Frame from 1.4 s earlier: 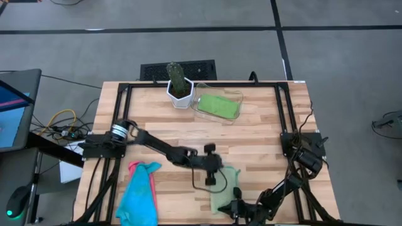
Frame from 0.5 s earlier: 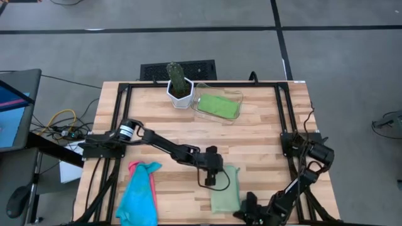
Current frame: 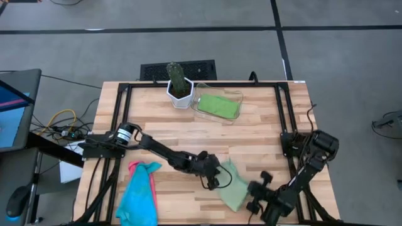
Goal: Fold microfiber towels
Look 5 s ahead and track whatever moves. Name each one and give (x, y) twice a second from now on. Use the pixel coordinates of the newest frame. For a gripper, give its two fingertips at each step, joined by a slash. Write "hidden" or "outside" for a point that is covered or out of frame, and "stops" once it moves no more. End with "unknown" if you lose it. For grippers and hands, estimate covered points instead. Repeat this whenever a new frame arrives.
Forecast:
pale green towel: (231, 186) (236, 185) (240, 184) (245, 182) (250, 172) (252, 168) (252, 168) (247, 165) (235, 157) (226, 152) (222, 150)
robot's left gripper: (219, 173)/(219, 173) (226, 183)/(226, 183) (225, 169)/(225, 169) (220, 168)/(220, 168) (221, 160)/(221, 161) (226, 166)/(229, 172) (226, 160)/(231, 165) (222, 158)/(228, 164) (209, 150)/(215, 156) (189, 147)/(196, 153) (180, 143)/(185, 143)
robot's right gripper: (247, 187)/(247, 187) (265, 192)/(268, 189) (230, 211)/(232, 207) (259, 195)/(261, 193) (273, 179)/(275, 177) (277, 180)/(288, 176) (270, 177)/(281, 173) (262, 172)/(273, 170) (248, 160)/(257, 158) (238, 156)/(247, 152) (235, 156)/(243, 151)

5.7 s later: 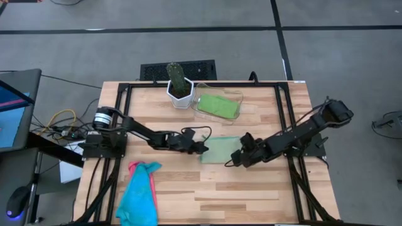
pale green towel: (221, 150) (221, 150) (220, 150) (221, 150) (221, 150) (220, 150) (219, 148) (219, 132) (218, 107) (219, 100) (220, 102)
robot's left gripper: (202, 149)/(208, 149) (205, 155)/(210, 155) (198, 149)/(205, 150) (199, 150)/(206, 151) (200, 149)/(207, 150) (202, 148)/(208, 149) (207, 147)/(207, 147) (209, 128)/(209, 128) (209, 97)/(209, 97) (209, 92)/(209, 92) (206, 94)/(209, 95)
robot's right gripper: (233, 153)/(242, 148) (234, 152)/(242, 147) (233, 153)/(241, 148) (236, 154)/(245, 149) (233, 151)/(241, 149) (228, 150)/(235, 148) (230, 151)/(230, 150) (228, 139)/(229, 138) (231, 109)/(232, 108) stops

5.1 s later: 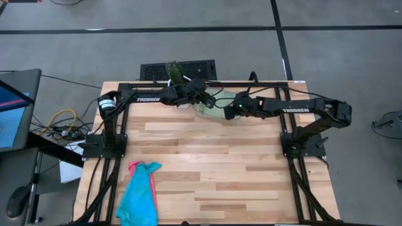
blue towel: (138, 198) (138, 198) (138, 198) (138, 198) (138, 198) (138, 198) (138, 198) (140, 198) (156, 186) (162, 180) (167, 175)
pink towel: (141, 195) (141, 195) (141, 195) (141, 195) (141, 195) (141, 195) (141, 195) (143, 195) (148, 194) stops
robot's left gripper: (206, 93)/(210, 95) (209, 95)/(216, 98) (218, 97)/(224, 101) (189, 133)/(194, 142) (161, 152)/(167, 159) (156, 156)/(160, 163) (152, 160)/(154, 168) (163, 166)/(163, 166) (175, 149)/(175, 149) (179, 143)/(179, 143) (178, 143)/(178, 143)
robot's right gripper: (232, 107)/(233, 107) (233, 108)/(235, 108) (238, 105)/(247, 101) (240, 126)/(247, 120) (235, 147)/(241, 139) (231, 156)/(235, 148) (230, 157)/(234, 148) (226, 156)/(231, 148) (204, 161)/(206, 151) (197, 155)/(199, 145) (190, 158)/(191, 148)

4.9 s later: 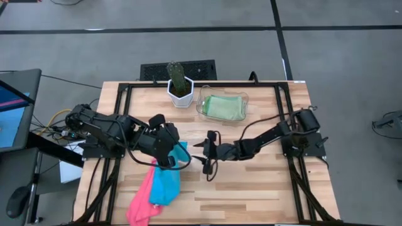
blue towel: (167, 175) (167, 175) (167, 175) (168, 176) (171, 169) (171, 168) (195, 145) (222, 123) (225, 124) (222, 133) (219, 141)
robot's left gripper: (178, 143)/(178, 143) (177, 145)/(177, 145) (177, 144)/(177, 144) (178, 146)/(178, 146) (181, 139)/(181, 139) (181, 139)/(181, 139) (183, 118)/(183, 118) (202, 105)/(202, 105) (200, 101)/(200, 101) (197, 84)/(197, 84) (196, 138)/(196, 138)
robot's right gripper: (192, 157)/(193, 146) (191, 160)/(190, 150) (192, 165)/(190, 155) (191, 164)/(189, 154) (191, 165)/(189, 154) (191, 159)/(191, 159) (224, 137)/(224, 137) (248, 108)/(248, 108) (252, 106)/(253, 106) (255, 95)/(255, 95) (243, 152)/(243, 151)

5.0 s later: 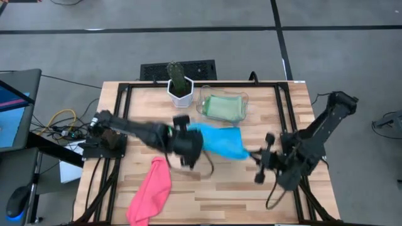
blue towel: (219, 141) (213, 161) (211, 159) (210, 158) stops
robot's left gripper: (196, 138)/(196, 138) (195, 174)/(195, 174) (194, 149)/(194, 149) (189, 148)/(189, 148) (187, 148)/(187, 148) (190, 147)/(190, 148) (190, 141)/(191, 145) (183, 137)/(183, 140) (191, 133)/(192, 138) (190, 123)/(190, 129) (189, 128)/(188, 135)
robot's right gripper: (243, 152)/(243, 151) (238, 182)/(238, 182) (241, 153)/(241, 153) (237, 148)/(237, 147) (235, 147)/(235, 147) (234, 147)/(235, 144) (235, 143)/(236, 141) (233, 139)/(237, 133) (234, 146)/(239, 136) (234, 149)/(239, 139) (234, 142)/(239, 133)

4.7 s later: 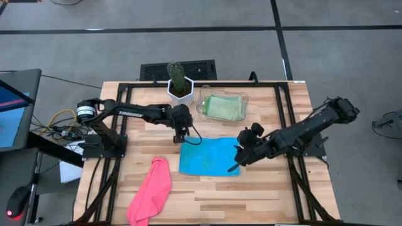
blue towel: (209, 156) (209, 156) (209, 156) (209, 156) (209, 156) (209, 156) (208, 154) (206, 153) (205, 153) (202, 152) (202, 152)
robot's left gripper: (189, 125)/(189, 132) (189, 130)/(188, 137) (188, 133)/(187, 140) (188, 131)/(187, 136) (189, 132)/(188, 133) (188, 132)/(186, 140) (186, 137)/(186, 137) (184, 134)/(184, 134) (180, 136)/(180, 136) (175, 137)/(175, 137) (173, 139)/(173, 139)
robot's right gripper: (234, 146)/(239, 136) (234, 142)/(239, 133) (234, 142)/(239, 133) (234, 143)/(239, 133) (235, 146)/(240, 137) (235, 149)/(240, 139) (235, 149)/(240, 139) (235, 150)/(240, 141) (235, 151)/(240, 141) (235, 153)/(240, 143) (235, 154)/(240, 145)

